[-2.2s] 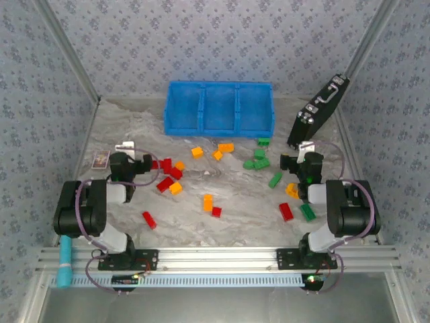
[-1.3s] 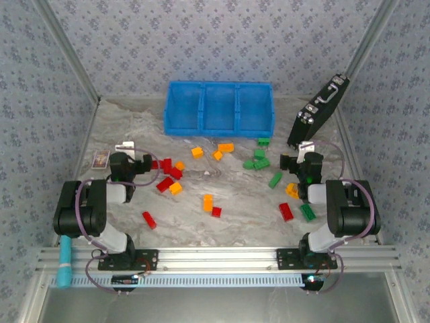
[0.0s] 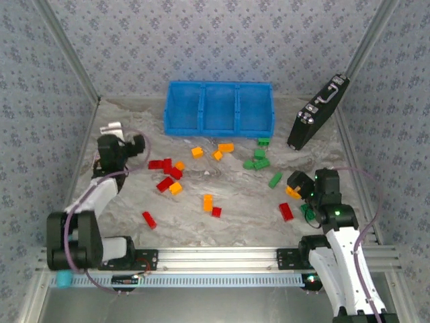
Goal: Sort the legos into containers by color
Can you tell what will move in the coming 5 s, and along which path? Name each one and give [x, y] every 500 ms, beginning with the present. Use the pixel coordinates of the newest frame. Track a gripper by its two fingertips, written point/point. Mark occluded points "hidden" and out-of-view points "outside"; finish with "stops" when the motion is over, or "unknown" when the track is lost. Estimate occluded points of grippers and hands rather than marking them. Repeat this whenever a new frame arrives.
rounded yellow lego piece: [294, 191] [294, 191] [294, 191] [294, 191] [293, 191] [293, 184] [290, 157] [270, 119] [253, 118] [252, 126] [249, 127]
robot's left gripper: [114, 140]/[138, 136] [133, 118]/[159, 119] [126, 127]/[154, 131] [127, 127]/[155, 133] [128, 127]/[155, 134] [126, 131]/[153, 138] [122, 134]/[149, 141] [122, 135]/[149, 143] [123, 137]/[149, 144] [126, 138]/[152, 144] [121, 133]/[149, 140]
robot's right gripper: [294, 178]/[312, 194] [289, 190]/[306, 207] [289, 184]/[306, 197] [288, 181]/[305, 192] [287, 182]/[303, 190] [288, 179]/[300, 185] [291, 150]/[304, 156] [260, 99]/[272, 102] [249, 109]/[260, 111] [248, 110]/[266, 111] [271, 140]/[291, 146]

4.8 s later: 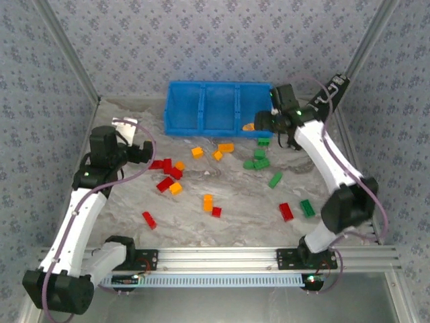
narrow green lego brick: [275, 180] [275, 180] [276, 180] [276, 181] [275, 180] [271, 179] [269, 177] [269, 175] [270, 172] hidden hidden
robot's left gripper: [123, 134]/[150, 141] [125, 134]/[152, 142] [125, 134]/[152, 142] [127, 135]/[153, 143] [126, 136]/[153, 144] [121, 138]/[147, 144] [122, 138]/[148, 144] [123, 138]/[149, 144] [123, 138]/[149, 144] [122, 138]/[149, 144] [121, 143]/[147, 147]
robot's right gripper: [261, 123]/[281, 125] [270, 160]/[289, 168] [271, 169]/[287, 177] [272, 174]/[283, 179] [274, 162]/[281, 165] [259, 127]/[268, 129] [260, 172]/[280, 173] [262, 178]/[274, 179] [267, 176]/[274, 177] [248, 108]/[255, 108] [224, 103]/[230, 103]

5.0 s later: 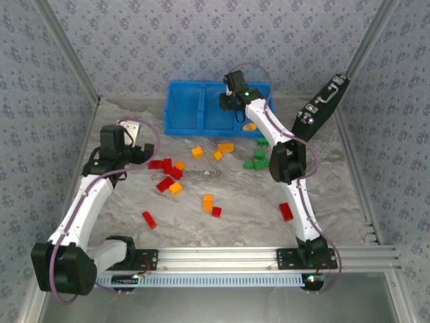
red lego brick: [156, 165] [156, 165] [156, 165] [156, 165] [157, 167] [155, 171] [156, 164] [172, 130] [179, 117] [182, 113] [184, 110]
robot's left gripper: [122, 142]/[148, 147] [115, 153]/[139, 145] [131, 171]/[143, 151] [149, 176]/[155, 156] [151, 176]/[154, 164] [151, 176]/[153, 169] [152, 169]/[154, 163] [165, 128]/[168, 122] [181, 111]/[184, 106] [186, 106]/[191, 97] [183, 104]/[190, 93]
robot's right gripper: [224, 103]/[230, 102] [215, 107]/[225, 106] [218, 112]/[228, 111] [231, 107]/[242, 106] [239, 116]/[251, 115] [272, 139]/[285, 141] [279, 182]/[291, 190] [268, 205]/[285, 210] [275, 208]/[294, 214] [279, 209]/[297, 216] [276, 209]/[292, 215]

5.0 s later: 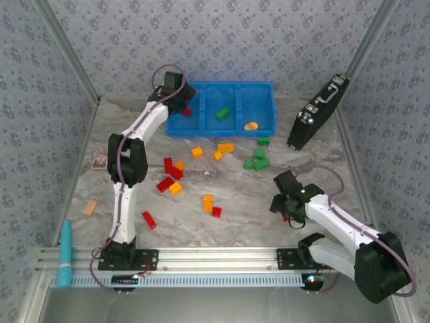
red lego brick: [286, 212] [284, 212] [278, 206] [261, 186] [226, 167] [200, 152] hidden hidden hidden [186, 124] [186, 113]
robot's left gripper: [184, 104]/[190, 93] [176, 95]/[184, 83] [165, 106]/[173, 93] [161, 114]/[175, 105] [181, 142]/[186, 145] [182, 138]/[188, 147] [183, 141]/[192, 149] [186, 139]/[193, 145] [192, 139]/[196, 142] [186, 128]/[190, 130] [180, 105]/[185, 106]
robot's right gripper: [277, 208]/[293, 215] [277, 213]/[290, 218] [279, 213]/[287, 215] [258, 185]/[265, 183] [224, 166]/[228, 160] [200, 159]/[202, 151] [194, 151]/[197, 144] [192, 150]/[195, 143] [193, 149]/[196, 142] [201, 149]/[213, 131] [279, 159]/[301, 160]

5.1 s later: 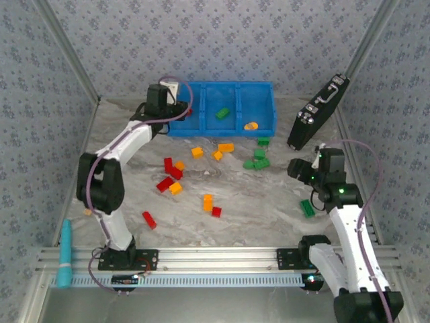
red lego brick: [186, 111] [185, 114] [186, 121] stops
wide green lego brick: [307, 209] [307, 209] [307, 209] [306, 209] [304, 209] hidden hidden hidden [222, 113] [226, 123] [227, 124]
robot's left gripper: [180, 106]/[185, 106] [182, 108]/[187, 107] [180, 105]/[190, 104] [174, 91]/[186, 91] [157, 97]/[172, 97] [139, 122]/[155, 120] [145, 161]/[159, 156] [146, 191]/[157, 182] [148, 212]/[159, 201] [146, 224]/[156, 215] [146, 225]/[153, 220]
robot's right gripper: [293, 165]/[312, 172] [296, 189]/[312, 204] [298, 195]/[314, 211] [298, 203]/[313, 216] [301, 204]/[308, 210] [300, 202]/[306, 206] [286, 144]/[293, 146] [239, 99]/[246, 98] [214, 106]/[219, 104] [205, 108]/[220, 99] [203, 103]/[219, 95]

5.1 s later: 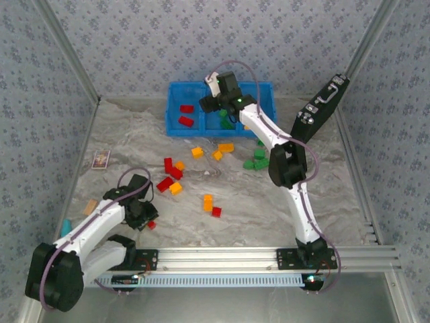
narrow red lego brick: [148, 221] [148, 212] hidden hidden [185, 106] [190, 114] stops
robot's left gripper: [148, 224]/[154, 219] [149, 212]/[153, 209] [157, 142]/[161, 140] [172, 105]/[176, 104] [177, 98]/[186, 95] [174, 94]/[185, 89] [124, 97]/[138, 90] [106, 139]/[121, 131] [109, 143]/[124, 136] stops
robot's right gripper: [204, 102]/[219, 93] [227, 112]/[244, 104] [255, 145]/[276, 145] [260, 146]/[280, 150] [255, 140]/[274, 143] [257, 143]/[274, 144] [262, 144]/[272, 145] [266, 145]/[271, 145] [263, 141]/[283, 140] [263, 139]/[281, 138] [264, 135]/[280, 135]

